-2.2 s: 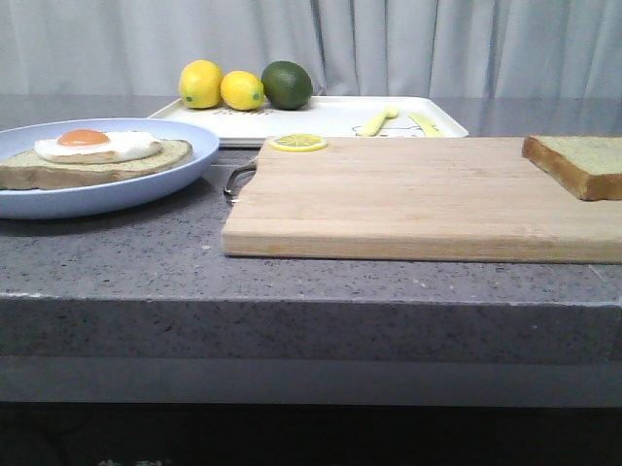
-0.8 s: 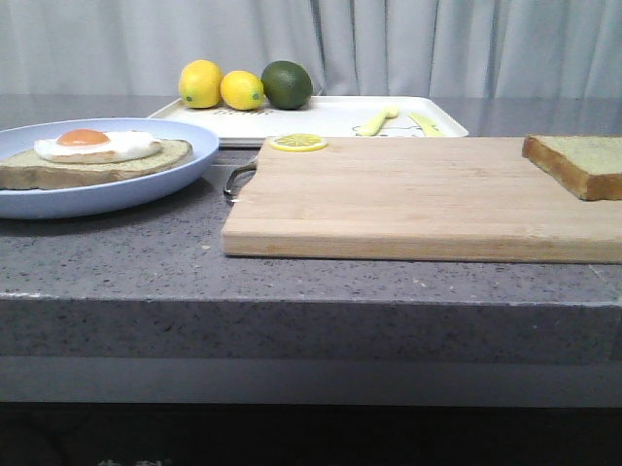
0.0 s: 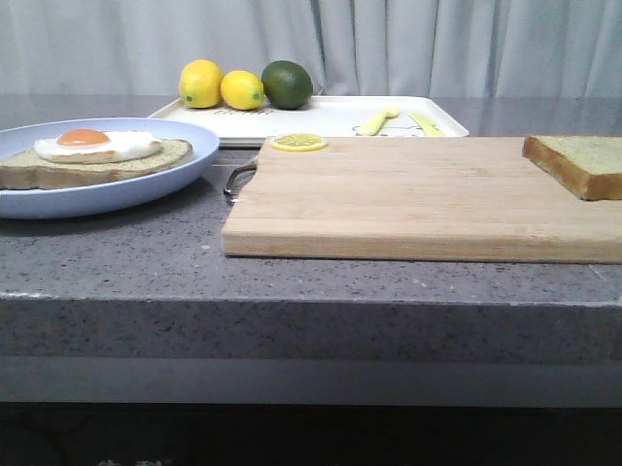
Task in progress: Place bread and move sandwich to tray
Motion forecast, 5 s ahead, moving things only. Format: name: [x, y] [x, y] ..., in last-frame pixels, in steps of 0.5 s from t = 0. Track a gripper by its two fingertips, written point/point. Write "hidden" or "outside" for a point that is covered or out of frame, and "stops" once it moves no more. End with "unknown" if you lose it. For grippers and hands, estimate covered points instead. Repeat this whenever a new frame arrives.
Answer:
plain bread slice: [601, 166] [601, 166] [601, 166] [600, 166] [599, 166] [598, 166] [594, 161] [586, 122] [549, 35] hidden [56, 37]

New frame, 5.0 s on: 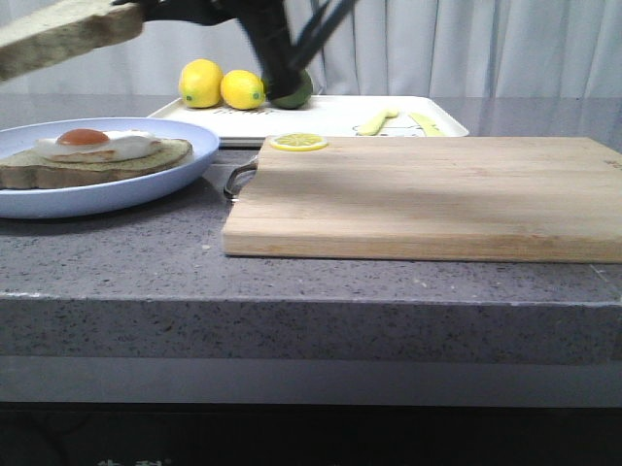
plain bread slice: [56, 37] [63, 64] [64, 103] [73, 120] [80, 119] stops
right gripper: [113, 3]/[126, 21] [129, 35]/[139, 52] [128, 77]/[137, 94] [113, 66]/[137, 95] outside outside outside outside outside outside outside

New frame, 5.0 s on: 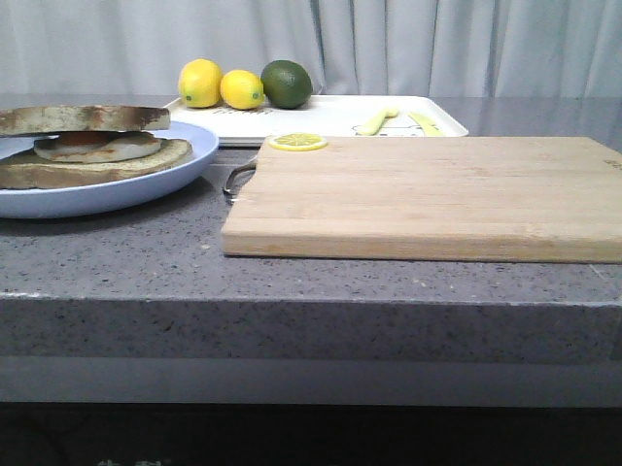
plain bread slice: [80, 119] [80, 119] [84, 107] [95, 45] [170, 5] [209, 53] [219, 72] [223, 80] stops
light blue plate: [87, 168] [87, 168] [90, 159] [108, 97] [181, 48] [219, 89] [226, 107] [227, 115] stops
bread slice with fried egg: [91, 161] [91, 161] [94, 152] [113, 92] [193, 45] [228, 85] [234, 101] [236, 107] stops
left gripper: outside outside outside [12, 64]/[2, 80] [92, 48]/[80, 58] [141, 93]/[129, 101] [147, 73]/[124, 86] [145, 33]/[108, 53] outside [120, 9]/[56, 20] outside

